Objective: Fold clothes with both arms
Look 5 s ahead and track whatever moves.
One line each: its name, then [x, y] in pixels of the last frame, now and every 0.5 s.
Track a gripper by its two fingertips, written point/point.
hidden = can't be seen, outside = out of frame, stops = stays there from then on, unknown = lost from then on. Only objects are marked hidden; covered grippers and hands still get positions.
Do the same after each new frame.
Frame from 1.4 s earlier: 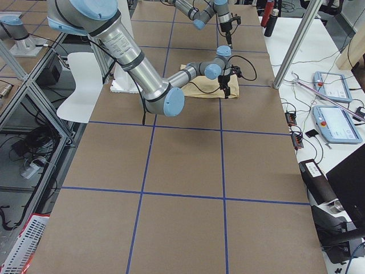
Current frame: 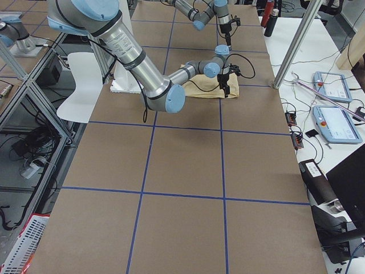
robot's left gripper: [230, 47]/[230, 51] [230, 47]/[230, 51] [230, 47]/[231, 51] [230, 47]/[231, 51] [229, 48]/[229, 52] [212, 51]/[213, 52] [190, 57]/[193, 58] [183, 62]/[186, 63] [181, 64]/[184, 66] stops
robot's right gripper: [221, 90]/[226, 97] [221, 92]/[226, 99] [222, 94]/[226, 102] [222, 98]/[226, 107] [223, 91]/[227, 100] [218, 81]/[219, 91] [206, 73]/[204, 84] [202, 71]/[200, 82] stops

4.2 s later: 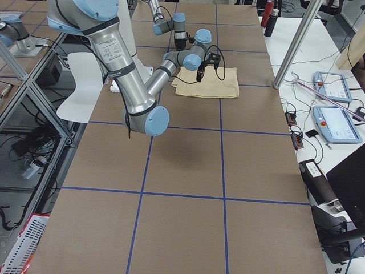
robot's right gripper: [202, 71]/[199, 82] [202, 71]/[199, 82] [202, 70]/[199, 82] [202, 70]/[199, 82] [202, 70]/[199, 82] [202, 70]/[199, 81] [202, 69]/[199, 81] [196, 69]/[190, 79] [185, 74]/[177, 82] [183, 79]/[174, 86] [184, 81]/[175, 88]

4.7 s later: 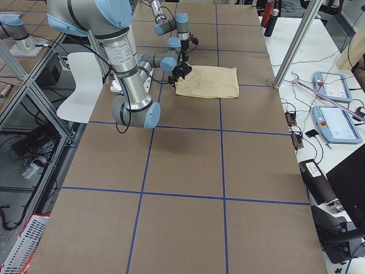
robot's left gripper: [185, 67]/[185, 67] [185, 67]/[185, 67] [185, 67]/[185, 67] [185, 67]/[185, 67] [185, 67]/[185, 67] [184, 67]/[185, 67] [174, 65]/[174, 65] [161, 65]/[161, 65] [169, 61]/[169, 61] [192, 53]/[192, 53] [211, 57]/[211, 57]
robot's right gripper: [183, 80]/[175, 87] [184, 81]/[175, 88] [183, 81]/[174, 88] [182, 84]/[175, 89] [179, 86]/[178, 87] [178, 83]/[178, 84] [174, 81]/[174, 82] [166, 80]/[165, 81] [177, 75]/[177, 76] [196, 72]/[195, 72] [211, 75]/[211, 75]

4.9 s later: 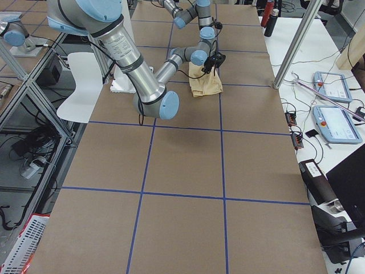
robot's left gripper: [209, 56]/[209, 56] [214, 60]/[214, 60] [214, 61]/[214, 61] [213, 59]/[215, 60] [216, 46]/[219, 49] [216, 38]/[219, 41] [215, 37]/[218, 40] [215, 37]/[217, 40] [214, 37]/[217, 40] [216, 34]/[219, 37] [219, 31]/[221, 34]
robot's right gripper: [210, 74]/[210, 75] [217, 76]/[217, 77] [219, 79]/[219, 79] [221, 76]/[218, 80] [219, 67]/[213, 77] [206, 70]/[202, 79] [209, 72]/[207, 80] [218, 75]/[218, 83] [226, 78]/[227, 85] [233, 76]/[235, 84] [227, 72]/[229, 81]

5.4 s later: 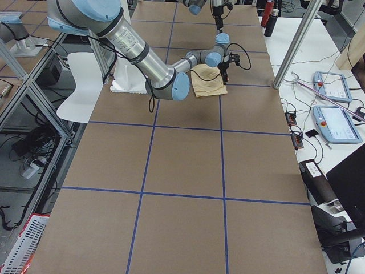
robot's left gripper: [219, 31]/[221, 34] [218, 32]/[221, 35] [221, 29]/[222, 32] [228, 21]/[229, 25] [231, 19]/[233, 23] [233, 10]/[232, 16] outside/[226, 3] outside outside outside outside
robot's right gripper: [222, 76]/[225, 85] [224, 80]/[227, 88] [230, 78]/[233, 86] [245, 83]/[247, 92] [253, 105]/[255, 117] [253, 127]/[255, 141] [240, 139]/[247, 153] [226, 150]/[232, 167] [215, 158]/[217, 178] [210, 168]/[211, 188] [210, 173]/[210, 194]

